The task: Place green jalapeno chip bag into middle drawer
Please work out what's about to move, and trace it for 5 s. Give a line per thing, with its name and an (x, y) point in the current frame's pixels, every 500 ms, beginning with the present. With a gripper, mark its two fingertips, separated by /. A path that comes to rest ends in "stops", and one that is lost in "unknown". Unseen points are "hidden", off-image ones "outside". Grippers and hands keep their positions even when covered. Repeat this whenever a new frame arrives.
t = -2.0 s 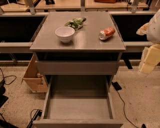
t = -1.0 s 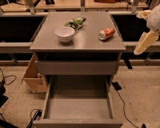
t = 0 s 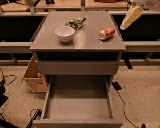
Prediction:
robot gripper: (122, 28)/(126, 0) (118, 29)/(123, 0) (107, 30)/(111, 0) (95, 33)/(97, 4) (89, 32)/(93, 3) (86, 30)/(91, 2) (84, 28)/(89, 0) (77, 22)/(83, 0) (69, 17)/(79, 0) (68, 17)/(79, 0) (68, 19)/(80, 0)

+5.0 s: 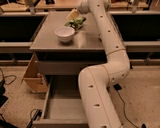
green jalapeno chip bag: (76, 24) (76, 24) (76, 24) (73, 24) (70, 24) (69, 23) (70, 22) (72, 20) (74, 16) (81, 16) (90, 14)
robot gripper: (68, 19)/(80, 0) (68, 23)/(81, 5) (68, 25)/(80, 9) (66, 28)/(77, 14) (65, 29)/(75, 17) (66, 27)/(71, 20) (69, 25)/(70, 22) (71, 21)/(72, 18) (74, 16)/(75, 14) (80, 15)/(81, 13) (89, 13)/(89, 10)

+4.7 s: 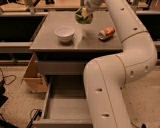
green jalapeno chip bag: (84, 16) (93, 13) (101, 6) hidden hidden (114, 5) (112, 19) (109, 43) (105, 58) (100, 68) (97, 72)
robot gripper: (83, 15)/(84, 12) (91, 12)/(92, 9) outside outside outside (112, 5)/(112, 4) (111, 19)/(111, 16) (108, 44)/(109, 40) (104, 58)/(104, 55) (99, 68)/(100, 65) (96, 72)/(97, 69)

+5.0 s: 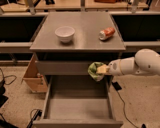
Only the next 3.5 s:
green jalapeno chip bag: (97, 72) (96, 72) (99, 79) (101, 87) (98, 90) (98, 91) (96, 100) (95, 109)
robot gripper: (96, 72)/(97, 69) (96, 71)/(96, 68) (98, 79)/(99, 76) (100, 87)/(100, 84) (98, 90)/(98, 88) (98, 91)/(98, 88) (96, 91)/(98, 87) (93, 90)/(99, 86)

